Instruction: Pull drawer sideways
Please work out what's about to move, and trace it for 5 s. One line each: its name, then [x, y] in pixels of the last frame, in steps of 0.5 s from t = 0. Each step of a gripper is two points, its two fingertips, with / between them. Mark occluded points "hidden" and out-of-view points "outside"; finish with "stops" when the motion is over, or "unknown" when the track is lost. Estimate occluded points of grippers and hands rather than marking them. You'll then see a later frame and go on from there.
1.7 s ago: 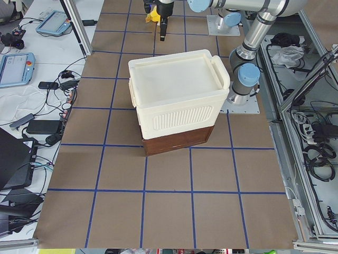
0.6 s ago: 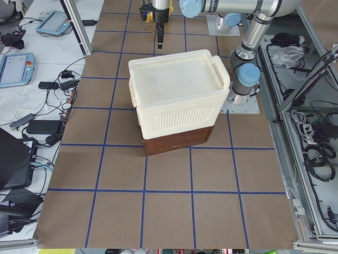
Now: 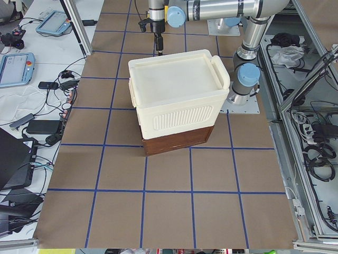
black robot gripper: [161, 57]/[160, 53] [159, 66]/[158, 62] [158, 75]/[157, 71] [158, 82]/[156, 78] [157, 88]/[156, 84] [156, 92]/[155, 88] [157, 93]/[156, 89] [157, 94]/[156, 90] stops

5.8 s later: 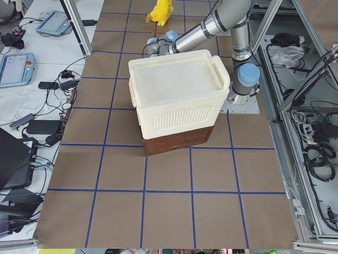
black robot gripper: [157, 94]/[156, 93] [157, 94]/[156, 93] [157, 94]/[156, 93] [157, 94]/[156, 93] [157, 93]/[156, 92] [156, 92]/[156, 91] [156, 92]/[155, 91] [156, 91]/[155, 90] [156, 90]/[155, 89] [155, 88]/[155, 87] [155, 86]/[154, 85]

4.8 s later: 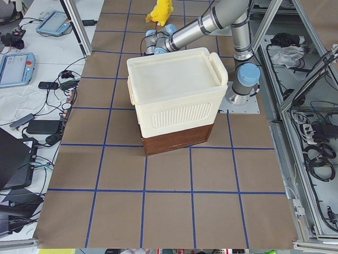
black robot gripper: [155, 86]/[154, 85] [154, 85]/[154, 84] [154, 83]/[154, 82] [154, 81]/[153, 80] [153, 79]/[153, 78] [153, 79]/[153, 77] [154, 79]/[153, 76] [153, 79]/[152, 75] [153, 78]/[152, 74] [152, 74]/[151, 69] [150, 58]/[149, 54]

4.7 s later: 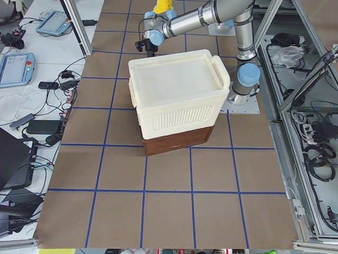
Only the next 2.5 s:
black robot gripper: [152, 71]/[151, 67] [150, 52]/[149, 48] [152, 43]/[151, 40] [153, 35]/[153, 33] [155, 33]/[155, 31] [162, 35]/[162, 33]

